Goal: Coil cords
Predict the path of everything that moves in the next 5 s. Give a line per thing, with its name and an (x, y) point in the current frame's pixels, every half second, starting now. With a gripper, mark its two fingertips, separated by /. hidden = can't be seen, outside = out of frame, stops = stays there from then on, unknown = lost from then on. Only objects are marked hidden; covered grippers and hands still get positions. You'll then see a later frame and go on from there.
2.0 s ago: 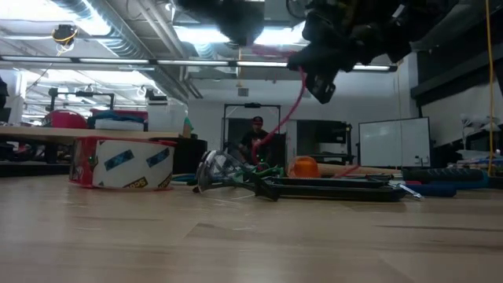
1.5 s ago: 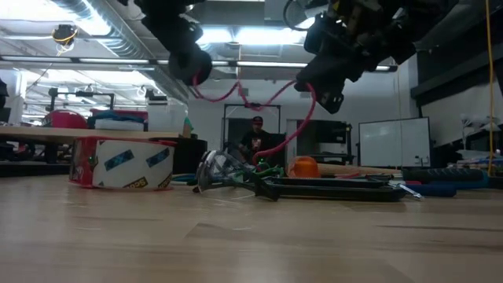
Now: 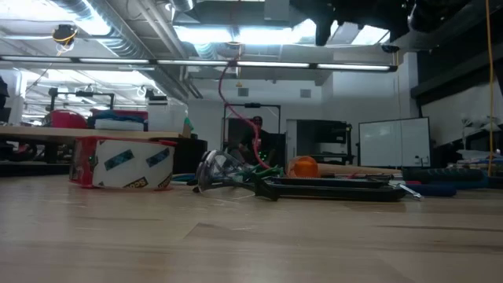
red cord: (245, 116) (243, 112) (242, 112) (240, 110) (238, 109) (237, 108) (247, 107) (259, 106) (318, 123) (297, 125) (285, 126)
black spool: hidden hidden hidden hidden hidden (277, 1) (296, 3) (318, 5) (355, 44) (328, 29) (312, 25)
robot's left gripper: outside outside outside outside outside outside outside (163, 13)/(163, 11) (171, 64)/(171, 63) (206, 52)/(206, 51) (240, 68)/(240, 68)
robot's right gripper: outside/(291, 1) outside outside outside outside outside (294, 0)/(294, 1) (329, 3)/(329, 4) (362, 47)/(362, 47) (332, 37)/(332, 38) (311, 36)/(311, 36)

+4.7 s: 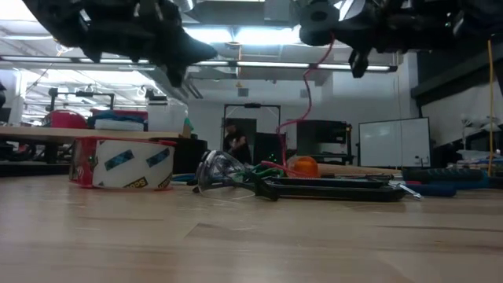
red cord: (289, 126) (283, 126) (278, 123) (275, 117) (273, 114) (271, 110) (267, 114) (256, 125) (260, 129) (264, 132) (266, 134)
black spool: (318, 24) (309, 26) (305, 21) (306, 8) (304, 5) (302, 1) (303, 2) (296, 20) (300, 67) (304, 103) (305, 113)
robot's left gripper: (217, 55)/(217, 54) (252, 63)/(252, 63) (275, 76)/(277, 69) (277, 94)/(282, 92) (279, 84)/(284, 82) (282, 82)/(286, 80) (280, 91)/(282, 90) (271, 107)/(271, 107) (267, 115)/(267, 115) (270, 112)/(270, 111) (282, 102)/(282, 102)
robot's right gripper: (325, 32)/(325, 32) (310, 36)/(310, 37) (310, 34)/(310, 34) (313, 17)/(313, 17) (315, 3)/(314, 4) outside outside (303, 27)/(303, 28) (310, 84)/(310, 85) (313, 107)/(313, 107) (315, 114)/(315, 114)

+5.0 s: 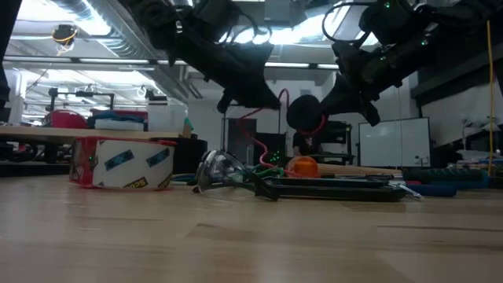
red cord: (266, 134) (266, 132) (272, 125) (273, 125) (273, 124) (272, 122) (271, 119) (273, 127) (275, 141) stops
black spool: (305, 114) (307, 117) (304, 104) (298, 83) (302, 66) (312, 52) (323, 38) (332, 68) (340, 128) (343, 135) (339, 134)
robot's left gripper: (280, 106)/(280, 106) (280, 105)/(280, 105) (297, 79)/(297, 79) (308, 83)/(308, 83) (296, 105)/(296, 105) (289, 115)/(290, 115) (282, 122)/(283, 122) (272, 130)/(272, 130) (270, 132)/(270, 132) (268, 121)/(268, 121) (281, 110)/(281, 110)
robot's right gripper: (315, 114)/(316, 115) (318, 116)/(318, 117) (315, 107)/(315, 107) (309, 85)/(309, 86) (306, 66)/(306, 66) (319, 38)/(319, 38) (326, 39)/(326, 40) (349, 75)/(350, 75) (346, 126)/(346, 127) (350, 135)/(350, 135) (346, 132)/(346, 132)

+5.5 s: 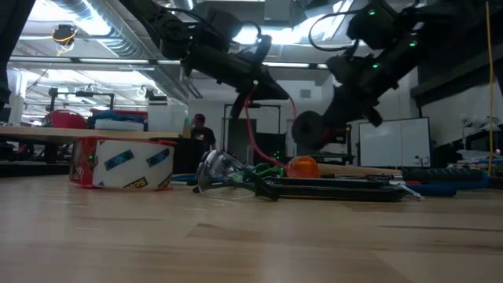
red cord: (275, 134) (271, 129) (269, 127) (269, 127) (271, 126) (273, 119) (273, 116) (277, 112) (291, 115) (318, 127) (336, 128)
black spool: (310, 130) (293, 123) (289, 114) (281, 97) (287, 88) (299, 72) (311, 61) (324, 33) (335, 24) (338, 33) (333, 29)
robot's left gripper: (289, 96)/(289, 96) (299, 86)/(299, 86) (304, 86)/(304, 86) (300, 98)/(300, 98) (292, 111)/(293, 109) (291, 112)/(291, 112) (288, 116)/(288, 116) (278, 126)/(278, 126) (291, 113)/(292, 110) (309, 88)/(312, 81) (287, 119)/(290, 115)
robot's right gripper: (320, 128)/(320, 128) (305, 122)/(305, 122) (296, 109)/(297, 109) (288, 95)/(288, 95) (295, 88)/(295, 89) (307, 71)/(307, 71) (320, 60)/(320, 60) (334, 31)/(334, 31) (347, 23)/(347, 24) (348, 36)/(348, 36) (348, 31)/(348, 31)

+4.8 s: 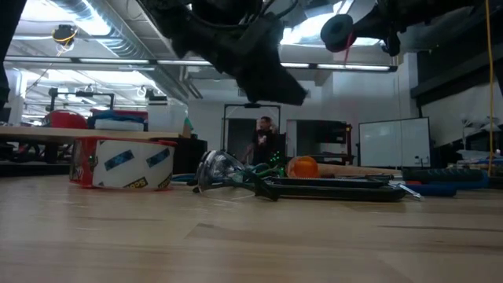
red cord: (334, 130) (339, 125) (343, 121) (339, 119) (330, 119) (332, 118) (328, 118) (330, 118) (331, 118) stops
black spool: (338, 33) (325, 23) (313, 14) (301, 6) (296, 3) hidden hidden hidden hidden hidden hidden
robot's left gripper: (301, 102)/(303, 96) (307, 91)/(312, 83) (318, 80)/(325, 70) (320, 67)/(327, 56) (314, 70)/(322, 62) (319, 59)/(327, 50) (318, 62)/(326, 52) (317, 63)/(325, 53) (321, 59)/(329, 49) (327, 63)/(332, 58) (329, 63)/(329, 63)
robot's right gripper: (347, 33)/(347, 33) (343, 33)/(343, 34) (320, 8)/(320, 9) (306, 4)/(306, 5) outside outside outside stops

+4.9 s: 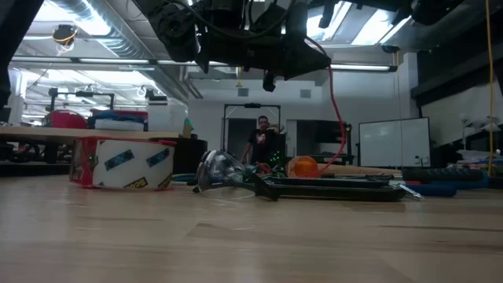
red cord: (336, 118) (321, 118) (291, 121) (288, 137) (291, 145) (293, 153) (292, 152) (281, 144) (280, 141) (280, 143) (283, 145)
black spool: hidden hidden (318, 29) (312, 82) (314, 123) (315, 121) (310, 114) (299, 95) (295, 86) (300, 90) (310, 111)
robot's left gripper: (329, 61)/(330, 61) (321, 90)/(321, 90) (279, 115)/(279, 115) (277, 113)/(277, 113) (255, 126)/(255, 126) (249, 126)/(249, 126) (247, 130)/(247, 126) (265, 128)/(259, 128) (262, 149)/(257, 151) (255, 153)/(254, 153) (269, 128)/(269, 128)
robot's right gripper: outside outside (330, 27)/(330, 27) (319, 86)/(319, 86) (322, 120)/(322, 120) (324, 120)/(324, 120) (321, 115)/(321, 115) (307, 93)/(307, 93) (304, 86)/(304, 87) (308, 89)/(308, 89) (319, 111)/(319, 111)

